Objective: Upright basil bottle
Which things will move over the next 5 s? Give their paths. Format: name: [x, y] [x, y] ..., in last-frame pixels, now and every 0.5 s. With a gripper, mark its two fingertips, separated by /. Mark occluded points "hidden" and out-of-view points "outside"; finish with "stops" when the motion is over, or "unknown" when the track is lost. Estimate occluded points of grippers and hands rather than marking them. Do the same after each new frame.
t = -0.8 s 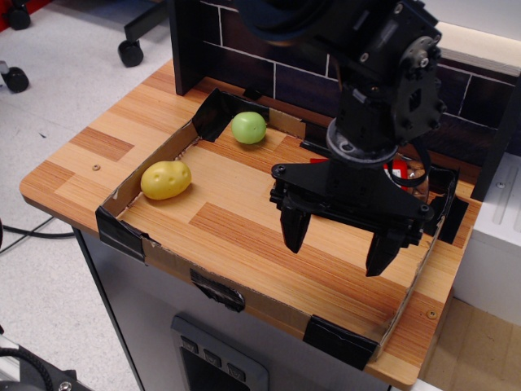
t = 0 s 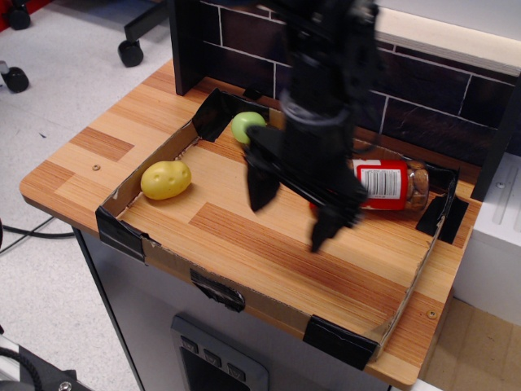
basil bottle with red cap and label: [368, 185] [368, 185] [368, 185] [368, 185] [368, 185] [368, 187] [366, 190] [362, 193] [344, 174] [340, 145] [327, 144]
black robot gripper: [256, 211]/[314, 251] [267, 182]/[308, 226] [278, 154]/[301, 201] [287, 147]/[304, 196] [299, 158]/[309, 206] [301, 171]/[309, 218] [300, 177]/[306, 223] [297, 178]/[302, 223] [287, 146]/[295, 190] [287, 108]/[300, 153] [278, 103]/[295, 152]

